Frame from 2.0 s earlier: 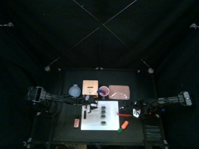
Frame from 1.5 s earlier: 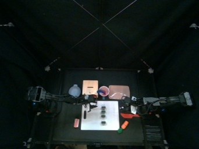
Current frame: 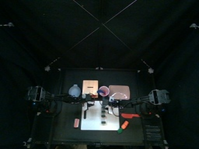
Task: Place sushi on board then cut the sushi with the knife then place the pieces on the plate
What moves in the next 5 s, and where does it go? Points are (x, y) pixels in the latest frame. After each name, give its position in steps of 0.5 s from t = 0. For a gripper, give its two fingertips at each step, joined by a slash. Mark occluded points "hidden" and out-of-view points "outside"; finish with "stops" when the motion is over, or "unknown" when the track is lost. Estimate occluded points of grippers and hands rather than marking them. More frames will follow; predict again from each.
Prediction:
green sushi roll piece: (104, 108) (106, 106) (108, 104) (112, 97) (114, 93) stops
green sushi roll piece: (103, 112) (103, 112) (103, 112) (103, 112) (103, 112) (103, 112) (103, 112) (103, 112) (107, 107) (115, 97) (117, 94)
right gripper: (104, 104)/(104, 109) (106, 103)/(106, 107) (108, 102)/(108, 106) (112, 95)/(111, 98) (115, 91)/(112, 95) (110, 99)/(108, 104) (105, 108)/(104, 113) (104, 110)/(103, 114) (107, 106)/(107, 109) (116, 95)/(114, 98) (116, 95)/(115, 98)

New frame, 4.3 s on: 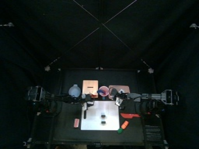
green sushi roll piece: (114, 98) (117, 94) stops
green sushi roll piece: (103, 117) (103, 117) (103, 117) (103, 117) (103, 117) (109, 108) (114, 100) (118, 94) (120, 94) (121, 94) (122, 94)
right gripper: (114, 97)/(113, 100) (118, 92)/(116, 95) (113, 99)/(112, 103) (108, 106)/(108, 111) (103, 114)/(104, 118) (109, 106)/(109, 110) (115, 98)/(114, 101) (117, 95)/(116, 98) (114, 101)/(113, 105) (110, 106)/(110, 111) (106, 116)/(107, 121)

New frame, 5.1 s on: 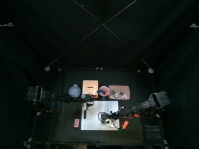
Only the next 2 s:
green sushi roll piece: (104, 123) (104, 123) (104, 123) (113, 102) (117, 91)
right gripper: (105, 118)/(106, 123) (102, 120)/(103, 125) (102, 122)/(103, 124) (113, 101)/(112, 104) (118, 90)/(116, 92)

